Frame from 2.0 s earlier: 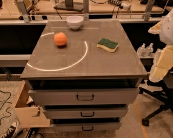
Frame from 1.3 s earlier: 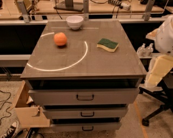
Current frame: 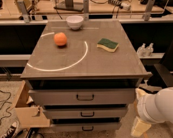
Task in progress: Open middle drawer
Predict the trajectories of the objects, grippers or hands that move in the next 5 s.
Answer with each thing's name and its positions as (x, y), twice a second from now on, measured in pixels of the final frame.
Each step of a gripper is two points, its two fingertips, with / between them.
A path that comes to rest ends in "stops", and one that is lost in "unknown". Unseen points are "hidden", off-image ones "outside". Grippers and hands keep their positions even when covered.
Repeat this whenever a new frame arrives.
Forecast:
robot gripper: (137, 89)/(135, 135) (136, 92)/(135, 137) (133, 98)/(133, 137) (129, 106)/(131, 137) (125, 114)/(128, 137) (123, 114)/(127, 137) (119, 115)/(123, 137) (114, 115)/(118, 137) (110, 115)/(114, 137) (106, 115)/(111, 137) (102, 116)/(107, 137)

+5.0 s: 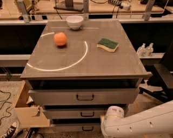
grey drawer with black handle: (86, 113) (86, 113) (86, 113) (86, 113) (86, 113) (86, 113) (86, 113) (86, 114) (86, 115) (86, 116) (86, 118)
robot gripper: (102, 116)/(107, 137) (98, 115)/(104, 137) (95, 114)/(101, 137) (91, 114)/(99, 137) (90, 113)/(96, 137) (89, 114)/(95, 137) (88, 114)/(94, 137) (88, 115)/(91, 125) (88, 117)/(90, 121) (88, 119)/(90, 123) (89, 121)/(90, 124)

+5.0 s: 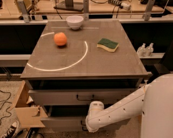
grey drawer with black handle: (86, 118) (86, 118) (86, 118) (86, 118) (86, 119) (86, 120) (86, 120) stops
robot gripper: (89, 121)/(90, 124) (89, 121)/(90, 124) (89, 121)/(90, 124) (89, 121)/(91, 125) (89, 123)/(91, 126) (90, 125)/(91, 128) (90, 127)/(91, 130) (90, 129)/(92, 132) (91, 129)/(92, 133) (91, 130)/(93, 133) (92, 131)/(93, 134)

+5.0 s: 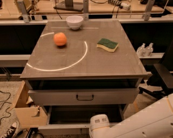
robot gripper: (92, 131)/(93, 134) (95, 129)/(96, 133) (99, 125)/(101, 128) (103, 121)/(104, 124) (106, 117)/(108, 120) (108, 114)/(110, 117) (109, 113)/(110, 117) (109, 114)/(111, 118) (108, 115)/(110, 118) (108, 116)/(109, 119) (106, 117)/(108, 120)

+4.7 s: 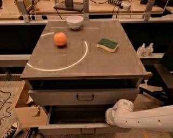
grey drawer with black handle: (86, 122) (86, 122) (86, 122) (86, 124) (86, 126) stops
robot gripper: (107, 117)/(109, 120) (106, 117)/(108, 119) (105, 119)/(107, 122) (108, 125)/(109, 128) (109, 130)/(110, 132) (108, 133)/(110, 136) (107, 133)/(109, 136) (104, 128)/(106, 131) (102, 125)/(104, 128) (103, 127)/(104, 130) (103, 132)/(105, 134)

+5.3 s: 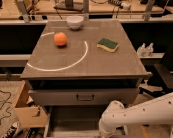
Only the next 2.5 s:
robot gripper: (102, 135)/(104, 137) (101, 137)/(103, 137) (101, 137)/(102, 137) (101, 137)/(102, 137) (98, 133)/(104, 137) (95, 128)/(106, 137)

